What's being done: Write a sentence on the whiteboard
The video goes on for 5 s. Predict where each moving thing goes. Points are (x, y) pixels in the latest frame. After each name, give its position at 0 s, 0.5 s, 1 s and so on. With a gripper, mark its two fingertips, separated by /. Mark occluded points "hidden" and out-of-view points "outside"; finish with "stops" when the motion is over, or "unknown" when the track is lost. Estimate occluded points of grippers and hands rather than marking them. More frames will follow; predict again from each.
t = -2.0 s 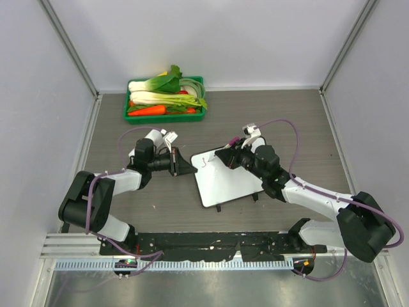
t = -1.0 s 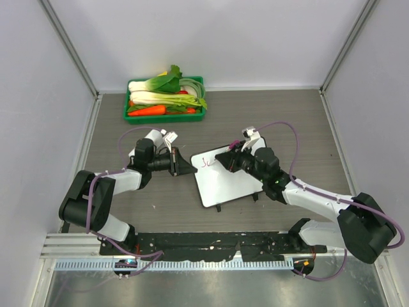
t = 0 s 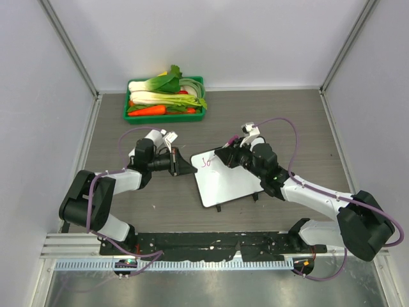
white marker with magenta cap: (222, 148) (225, 146) (226, 146) (226, 146) (228, 149) (230, 150) (231, 147) (231, 150) (230, 155) (228, 157) (231, 149)
robot's right gripper: (217, 151)/(219, 150) (218, 149)/(220, 149) (221, 149)/(223, 149) (220, 149)/(222, 149) (223, 154)/(226, 153) (224, 151)/(226, 151) (225, 150)/(227, 149) (225, 152)/(227, 152) (224, 158)/(226, 157) (221, 163)/(223, 162) (226, 147)/(228, 147)

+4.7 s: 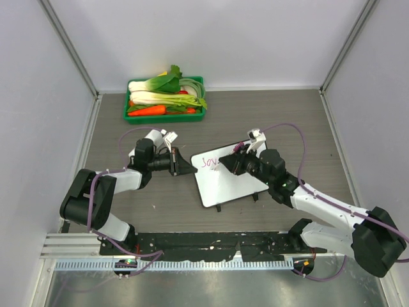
white marker with magenta cap: (228, 155) (235, 143) (236, 144) (236, 146) (237, 147) (237, 144) (236, 142) (236, 143) (237, 144) stops
robot's right gripper: (221, 158)/(223, 158) (229, 146)/(231, 145) (230, 146)/(232, 146) (231, 148)/(233, 148) (231, 151)/(234, 151) (230, 143)/(232, 143) (230, 144)/(232, 144) (231, 143)/(233, 143) (231, 146)/(233, 145) stops

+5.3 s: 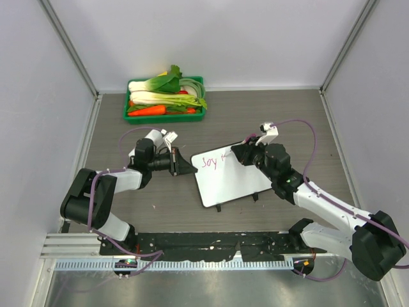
white marker with magenta cap: (240, 145) (239, 145) (241, 148) (240, 147) (241, 143) (243, 145) (244, 147) (247, 144) stops
robot's right gripper: (233, 147)/(236, 147) (233, 147)/(235, 147) (234, 150)/(236, 150) (234, 149)/(236, 149) (235, 145)/(237, 145) (237, 147)/(239, 147) (238, 150)/(240, 150) (239, 145)/(241, 145) (244, 142)/(246, 142) (244, 143)/(246, 143) (241, 144)/(244, 144)

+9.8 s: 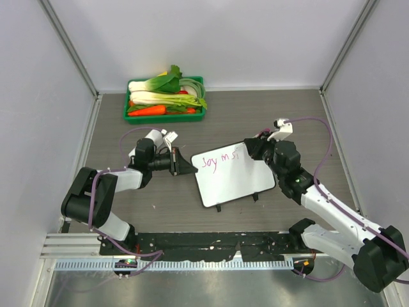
white marker with magenta cap: (253, 139) (253, 143) (254, 144) (254, 145) (253, 143) (255, 141) (256, 143) (257, 143) (257, 139) (259, 142) (260, 144)
robot's right gripper: (247, 140)/(249, 140) (247, 145)/(249, 145) (248, 146)/(250, 146) (248, 148)/(251, 148) (247, 144)/(249, 144) (249, 143)/(251, 143) (251, 146)/(253, 147) (250, 144)/(253, 145) (252, 141)/(254, 142) (254, 144)/(256, 144) (254, 145)/(256, 146)

